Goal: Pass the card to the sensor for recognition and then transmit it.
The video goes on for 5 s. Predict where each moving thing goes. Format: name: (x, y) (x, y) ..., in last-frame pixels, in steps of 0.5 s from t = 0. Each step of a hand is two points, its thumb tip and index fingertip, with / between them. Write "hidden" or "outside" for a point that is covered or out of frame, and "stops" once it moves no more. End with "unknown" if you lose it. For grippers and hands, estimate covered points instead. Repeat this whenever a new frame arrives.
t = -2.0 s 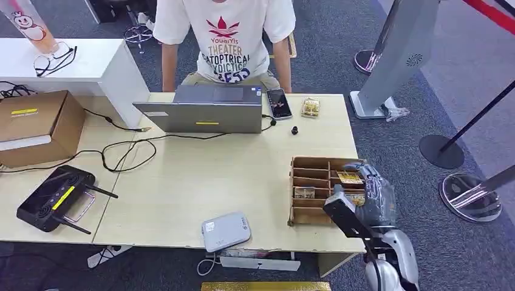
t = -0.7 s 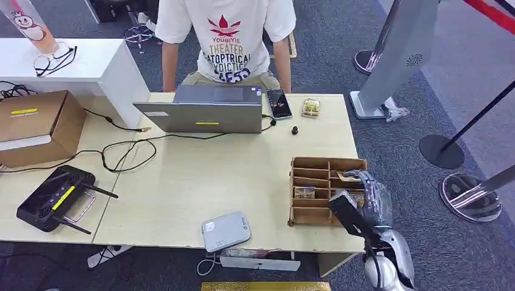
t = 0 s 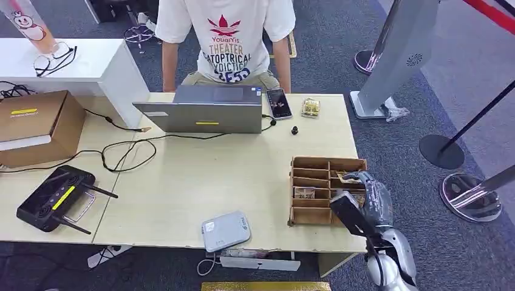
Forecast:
robot hand: (340, 191)/(343, 177) (340, 191)/(342, 178) (340, 193)/(343, 178) (340, 194)/(344, 178) (334, 194)/(350, 162) (333, 190)/(348, 157) (334, 186)/(344, 158) (335, 186)/(344, 160) (339, 187)/(348, 164) (344, 191)/(350, 167) (345, 189)/(350, 169)

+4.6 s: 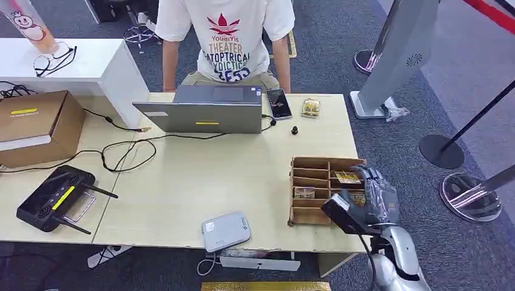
yellow card in clear case: (353, 199) (351, 192) (349, 186) stops
robot hand: (344, 191)/(351, 167) (345, 188)/(350, 169) (345, 186)/(349, 171) (345, 185)/(349, 169) (342, 192)/(356, 151) (340, 187)/(355, 147) (343, 181)/(357, 143) (348, 193)/(358, 155) (356, 198)/(366, 162) (358, 202)/(366, 169) (357, 206)/(360, 182)

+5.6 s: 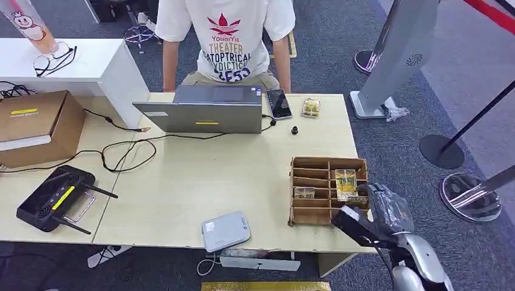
yellow card in clear case: (346, 183) (344, 182) (343, 179) (343, 177) (342, 174) (343, 169) (340, 149) (328, 119) (307, 92) (296, 94) (308, 100)
robot hand: (356, 208)/(358, 187) (355, 199)/(356, 190) (354, 194)/(356, 185) (353, 189)/(355, 180) (352, 185)/(354, 175) (349, 164)/(350, 154) (347, 145)/(347, 136) (337, 119)/(336, 109) (316, 96)/(312, 87) (296, 100)/(294, 85) (278, 119)/(294, 71)
human hand on the right: outside outside outside outside outside (269, 85)/(272, 91) (271, 72)/(277, 78) (303, 85)/(309, 100) (313, 81)/(306, 95) (291, 88)/(299, 90) (303, 90)/(314, 98)

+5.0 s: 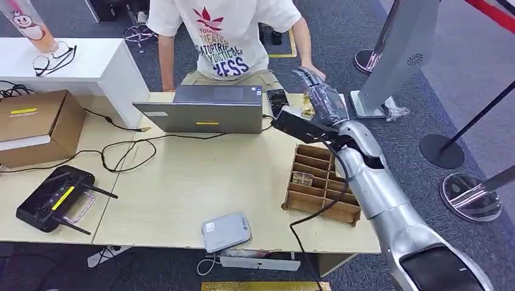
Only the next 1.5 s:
robot hand: (278, 119)/(294, 71) (275, 132)/(286, 72) (279, 161)/(285, 101) (283, 190)/(284, 130)
human hand on the right: (303, 90)/(314, 98) (295, 100)/(311, 107) (298, 99)/(314, 109) (301, 97)/(317, 110)

